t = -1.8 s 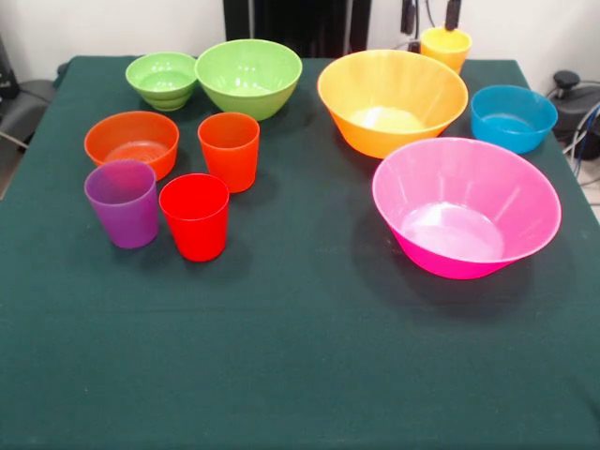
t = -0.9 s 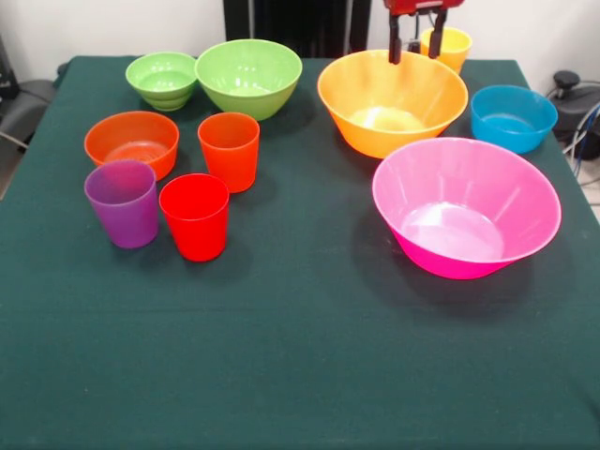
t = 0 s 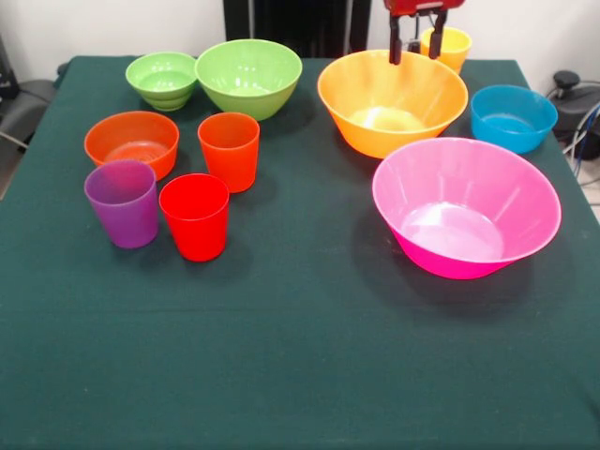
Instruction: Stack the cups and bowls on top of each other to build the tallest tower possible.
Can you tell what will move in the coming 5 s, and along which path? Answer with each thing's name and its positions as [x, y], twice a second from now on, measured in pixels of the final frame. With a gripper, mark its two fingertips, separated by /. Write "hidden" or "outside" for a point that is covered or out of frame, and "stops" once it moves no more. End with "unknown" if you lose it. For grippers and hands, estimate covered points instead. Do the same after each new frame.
gripper: [434, 57]/[406, 61] [435, 57]/[406, 61] [437, 57]/[409, 61] [450, 53]/[423, 58] [453, 53]/[425, 58] [453, 55]/[426, 59] [442, 55]/[413, 59] [438, 53]/[408, 57] [440, 51]/[409, 54] [432, 52]/[402, 55] [390, 57]/[358, 59]

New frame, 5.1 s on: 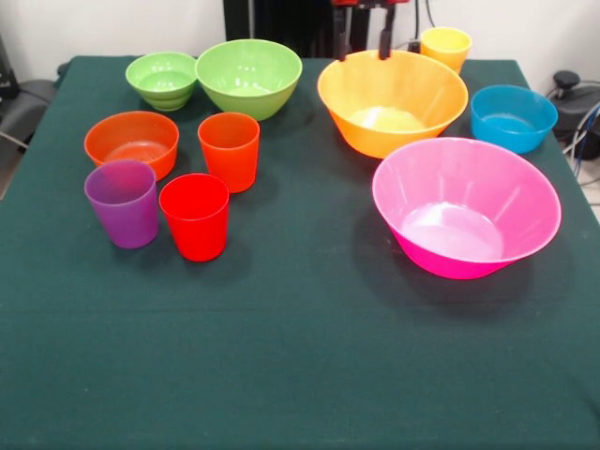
gripper: [381, 58]/[349, 59] [335, 53]/[302, 52] [291, 49]/[258, 47] [278, 54]/[246, 50] [277, 57]/[248, 52] [291, 56]/[264, 51] [318, 53]/[290, 49] [322, 56]/[295, 53] [323, 57]/[296, 55] [325, 59]/[298, 57] [319, 63]/[293, 60]

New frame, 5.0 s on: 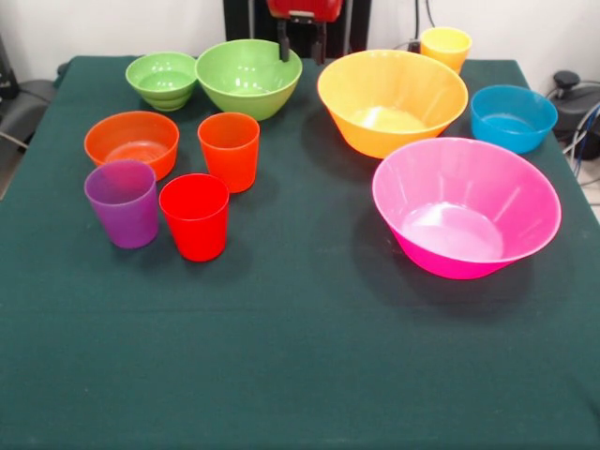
large green bowl: [248, 79] [248, 79] [248, 79] [248, 79] [248, 79] [245, 78] [243, 78] [243, 78] [235, 77] [230, 76] [233, 66]
small green ribbed bowl: [162, 81] [162, 81] [162, 81] [162, 81] [162, 81] [160, 81] [157, 80] [157, 80] [150, 79] [145, 78] [144, 78]
gripper: [319, 63]/[293, 60] [313, 68]/[287, 65] [312, 73]/[286, 71] [311, 78]/[286, 76] [311, 79]/[287, 77] [298, 79]/[293, 79] [297, 79]/[292, 79] [297, 79]/[292, 79] [291, 78]/[288, 78] [279, 76]/[279, 76] [284, 57]/[284, 57]

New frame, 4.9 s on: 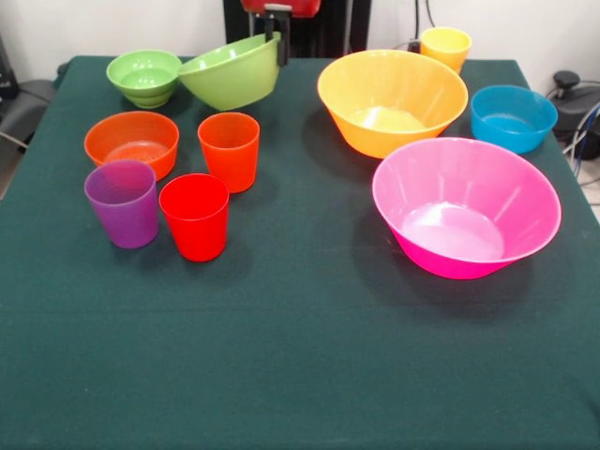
large green bowl: [231, 72] [237, 51] [250, 33] [275, 24] [298, 29] [306, 40] [305, 47] [306, 52] [315, 60] [334, 95] [342, 125]
gripper: [281, 64]/[281, 64] [293, 37]/[293, 37] [306, 18]/[306, 18] [338, 5]/[338, 5] [363, 8]/[363, 8] [374, 27]/[374, 27] [375, 34]/[375, 34] [375, 35]/[375, 35] [391, 44]/[391, 44] [411, 85]/[411, 85] [413, 113]/[413, 113]

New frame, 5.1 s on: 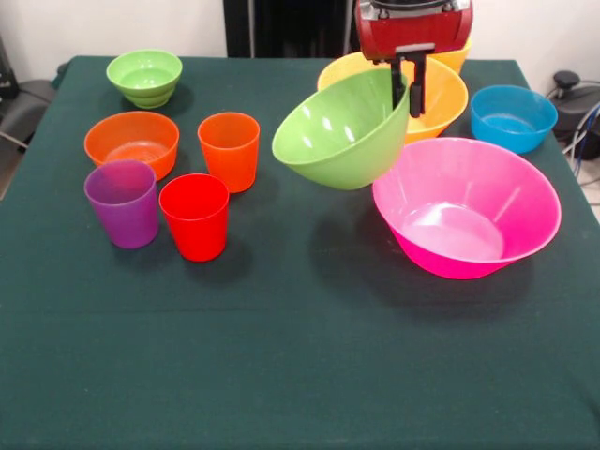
large green bowl: [342, 129] [340, 142] [339, 160] [337, 177] [335, 184] [329, 185] [292, 172] [247, 158] [254, 157] [272, 152] [284, 158]
gripper: [413, 115]/[413, 115] [410, 126]/[410, 126] [411, 148]/[411, 148] [408, 163]/[408, 163] [406, 171]/[406, 171] [405, 171]/[405, 171] [360, 153]/[360, 153] [319, 144]/[319, 144] [326, 142]/[326, 142] [341, 137]/[341, 137] [353, 142]/[353, 142]

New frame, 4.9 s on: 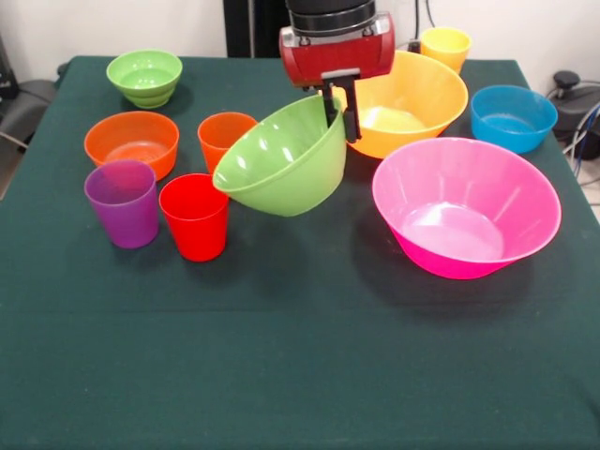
large green bowl: [281, 156] [297, 167] [308, 181] [308, 194] [306, 199] [308, 202] [315, 206] [320, 212] stops
gripper: [350, 140]/[350, 140] [366, 153]/[366, 153] [374, 167]/[374, 167] [372, 183]/[372, 183] [370, 187]/[370, 187] [370, 189]/[370, 189] [381, 190]/[381, 190] [404, 193]/[370, 199] [409, 196]/[372, 203] stops

